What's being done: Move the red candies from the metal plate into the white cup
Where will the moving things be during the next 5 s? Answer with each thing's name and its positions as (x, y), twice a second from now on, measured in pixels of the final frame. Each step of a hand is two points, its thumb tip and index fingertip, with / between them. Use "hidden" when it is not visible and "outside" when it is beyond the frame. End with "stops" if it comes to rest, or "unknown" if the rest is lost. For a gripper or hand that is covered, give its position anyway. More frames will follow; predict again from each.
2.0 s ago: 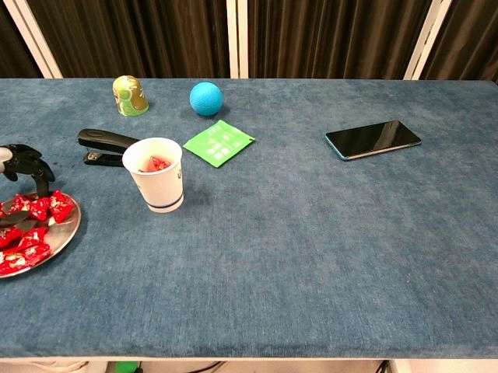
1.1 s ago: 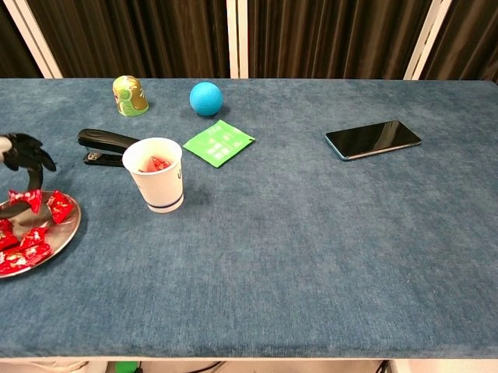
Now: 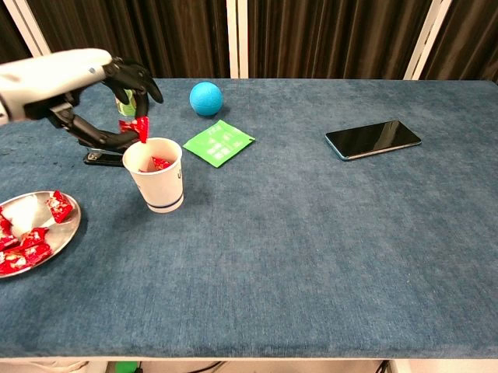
red wrapped candy: (135, 128) (153, 166) stops
red wrapped candy: (60, 207) (60, 207) (60, 207) (60, 207) (60, 207) (60, 207) (57, 208) (52, 213) (47, 212) (42, 179) (74, 129)
black and white robot hand: (135, 136)/(141, 118) (138, 148)/(160, 127) (103, 128)/(133, 102) (21, 182)/(49, 162) (35, 208)/(61, 189) (40, 214)/(65, 194) (33, 218)/(59, 199) (37, 222)/(57, 204) (39, 217)/(53, 203) (34, 185)/(48, 170) (64, 136)/(79, 118)

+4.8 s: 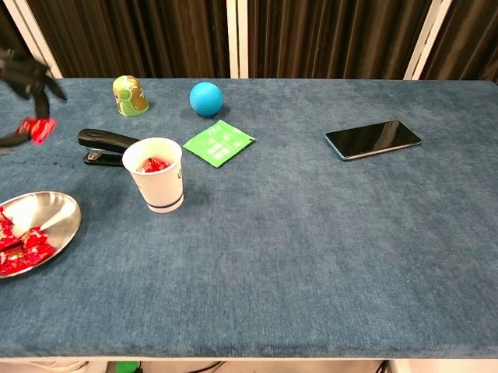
red wrapped candy: (37, 129) (129, 129) (143, 148) (154, 162) stops
black and white robot hand: (27, 136)/(43, 118) (119, 135)/(134, 118) (122, 140)/(148, 115) (98, 145)/(133, 112) (12, 150)/(49, 114) outside outside outside outside outside outside

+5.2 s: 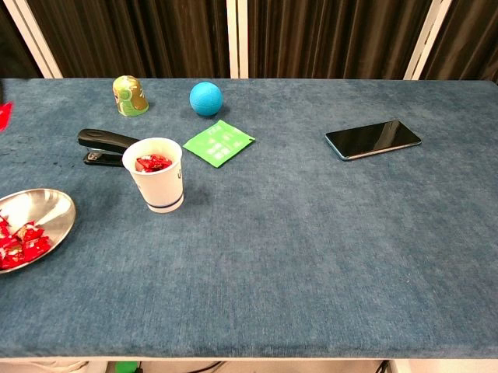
red wrapped candy: (2, 116) (111, 120) (144, 143) (152, 147) stops
black and white robot hand: (0, 120)/(0, 102) (106, 128)/(116, 110) (140, 149)/(149, 133) (129, 144)/(155, 122) (86, 123)/(115, 96) outside outside (0, 226)/(0, 208) stops

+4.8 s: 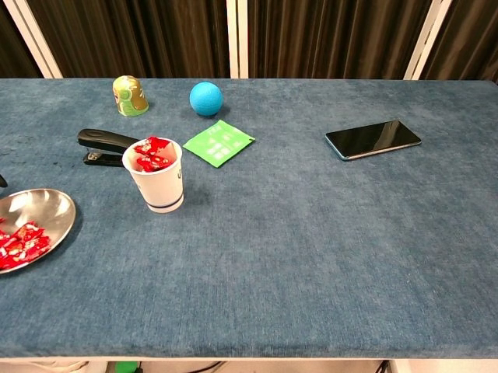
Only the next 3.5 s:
red wrapped candy: (0, 221) (0, 216) (30, 145) (92, 113) (143, 139) (150, 153) (152, 157) (153, 158)
black and white robot hand: (0, 227)/(0, 211) (0, 218)/(0, 203) (25, 149)/(30, 133) (84, 119)/(93, 104) (136, 145)/(145, 131) (138, 155)/(150, 142) (128, 149)/(150, 126) outside

